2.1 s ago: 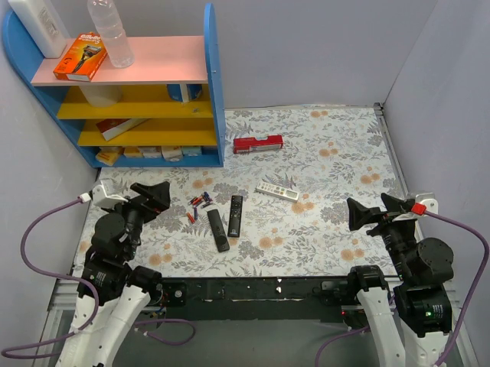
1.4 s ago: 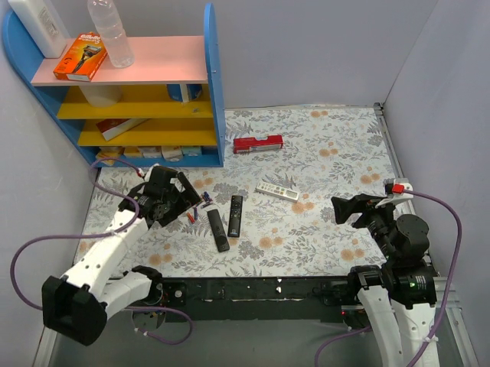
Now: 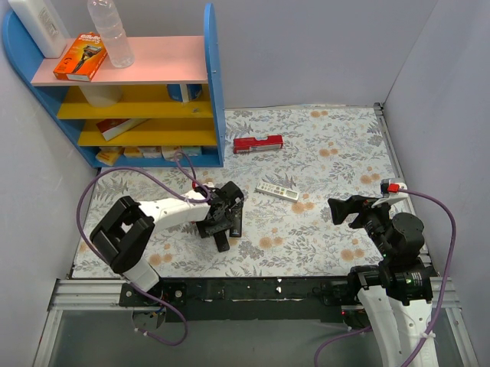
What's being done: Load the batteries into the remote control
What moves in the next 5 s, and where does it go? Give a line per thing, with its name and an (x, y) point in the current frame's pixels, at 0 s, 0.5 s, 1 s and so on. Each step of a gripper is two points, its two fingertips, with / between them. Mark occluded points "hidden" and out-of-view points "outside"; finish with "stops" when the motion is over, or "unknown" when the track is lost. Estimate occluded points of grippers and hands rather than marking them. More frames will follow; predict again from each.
black remote control: (218, 230) (219, 231) (237, 213) (272, 196) (291, 193) (297, 195) (299, 192) (304, 185) (303, 193) (297, 194) (283, 193)
black battery cover: (221, 242) (223, 244) (239, 228) (271, 214) (288, 213) (293, 214) (294, 213) hidden hidden hidden hidden
robot's left gripper: (209, 235)/(224, 229) (210, 239)/(220, 235) (232, 214)/(242, 211) (273, 197)/(282, 195) (291, 197)/(297, 195) (297, 199)/(303, 197) (286, 195)/(304, 191) (282, 198)/(310, 210) (280, 196)/(305, 205) (295, 201)/(299, 203) (286, 202)/(290, 204)
robot's right gripper: (330, 198)/(355, 196) (326, 201)/(350, 199) (312, 206)/(332, 198) (301, 192)/(313, 192) (301, 183)/(305, 186) (295, 179)/(296, 182) (296, 177)/(296, 180) (300, 178)/(303, 185) (301, 181)/(304, 189) (300, 180)/(303, 189) (296, 180)/(304, 191)

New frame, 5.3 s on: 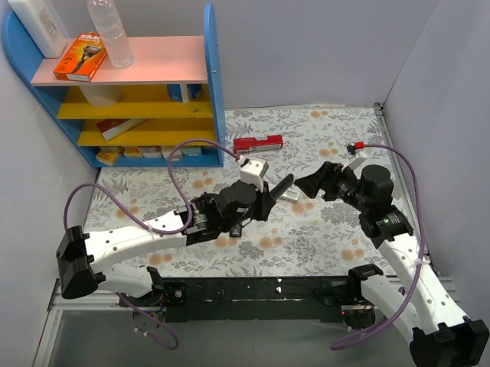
black remote control: (276, 192) (273, 191) (275, 193) (276, 196) (280, 192) (282, 183) (279, 187) (276, 202) (277, 212) stops
black battery cover: (286, 181) (285, 184) (290, 190) hidden hidden hidden hidden hidden (282, 228) stops
robot's left gripper: (271, 198)/(275, 200) (261, 191)/(265, 192) (270, 199)/(273, 201) (271, 201)/(275, 202) (255, 188)/(281, 193) (257, 179)/(279, 179) (269, 184)/(280, 183) (273, 197)/(277, 197) (272, 209)/(276, 208) (273, 211)/(277, 210) (266, 207)/(269, 206)
robot's right gripper: (296, 180)/(312, 180) (290, 194)/(302, 166) (279, 206)/(285, 175) (282, 204)/(285, 189) (282, 206)/(286, 194) (277, 197)/(283, 188) (274, 206)/(280, 199) (272, 221)/(278, 217) (272, 231)/(279, 228) (274, 233)/(281, 229) (275, 232)/(285, 226)

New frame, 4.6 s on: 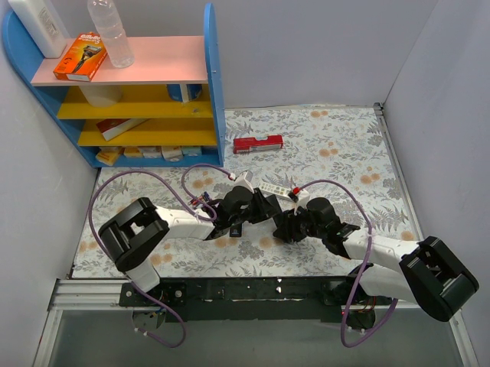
black remote control: (277, 215) (273, 214) (263, 212) (255, 203) (254, 196) (260, 204) (260, 208) (263, 209) (268, 207) (277, 208) (281, 212)
robot's left gripper: (274, 211)/(277, 210) (266, 207)/(269, 206) (262, 204)/(266, 203) (253, 192)/(257, 192) (252, 186)/(255, 186) (260, 194)/(263, 194) (262, 198)/(264, 198) (265, 199)/(266, 200) (243, 198)/(257, 197) (197, 213)/(217, 199) (184, 211)/(193, 205)
robot's right gripper: (275, 232)/(282, 229) (276, 232)/(286, 226) (278, 234)/(288, 228) (278, 235)/(295, 226) (273, 213)/(288, 202) (259, 199)/(270, 191) (263, 187)/(270, 182) (263, 187)/(265, 185) (270, 186)/(270, 186) (280, 189)/(281, 188) (283, 193)/(284, 192)

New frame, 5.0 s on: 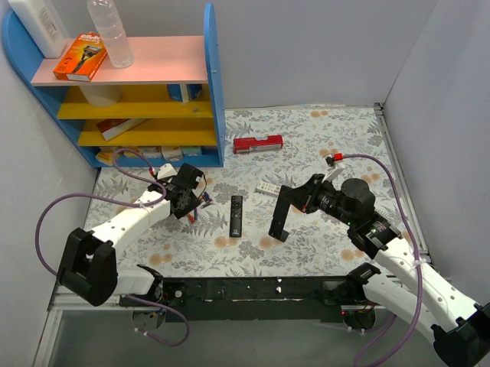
black remote control: (281, 212) (282, 212) (282, 212) (282, 213) (282, 213) (282, 215) (282, 211) (282, 208) (281, 210) (286, 213) (292, 216)
red and orange battery: (191, 218) (191, 218) hidden hidden (211, 199) (247, 211) (261, 220) (270, 226) (268, 225) (263, 222) hidden
robot's left gripper: (184, 211)/(192, 205) (185, 216)/(192, 211) (184, 225)/(190, 221) (187, 225)/(189, 224) (210, 206)/(213, 205) (256, 223)/(258, 224) (268, 229)/(270, 230) (264, 233)/(266, 234) (263, 233)/(265, 234) (253, 227)/(256, 228) (209, 228)/(212, 228)
robot's right gripper: (283, 193)/(284, 192) (284, 193)/(284, 192) (284, 193)/(284, 192) (284, 194)/(285, 194) (284, 195)/(285, 195) (290, 201)/(290, 201) (292, 194)/(293, 194) (290, 191)/(291, 191) (289, 191)/(289, 191) (296, 196)/(297, 197) (300, 201)/(301, 201)

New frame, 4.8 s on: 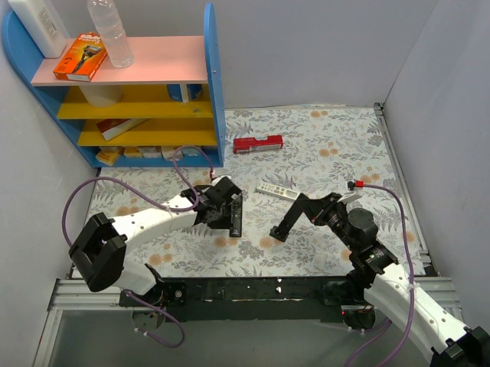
dark purple battery: hidden hidden hidden (206, 205) (206, 205) (206, 205) (206, 205) (207, 208) (207, 209) (208, 211) (216, 196)
robot's left gripper: (225, 226)/(228, 226) (207, 228)/(210, 227) (200, 224)/(214, 222) (190, 211)/(209, 206) (199, 200)/(214, 201) (207, 204)/(217, 205) (205, 202)/(215, 203) (205, 204)/(215, 205) (206, 207)/(213, 208) (208, 208)/(211, 209) (211, 194)/(213, 194)

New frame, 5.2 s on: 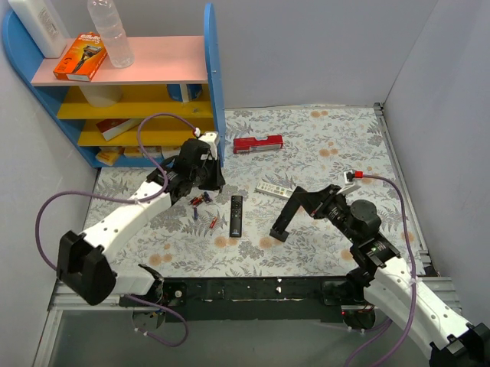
black remote control: (289, 210) (286, 203) (286, 200) stops
dark purple battery: (220, 189) (261, 196) (273, 208) hidden hidden hidden hidden hidden hidden hidden hidden
robot's left gripper: (222, 182)/(225, 182) (266, 186)/(268, 187) (278, 200)/(281, 202) (278, 198)/(281, 200) (281, 203)/(284, 205) (278, 201)/(281, 203) (278, 203)/(280, 206) (277, 206)/(281, 209) (274, 205)/(281, 210) (271, 203)/(281, 210) (268, 200)/(279, 208)
robot's right gripper: (297, 193)/(297, 193) (295, 184)/(295, 184) (296, 182)/(296, 182) stops

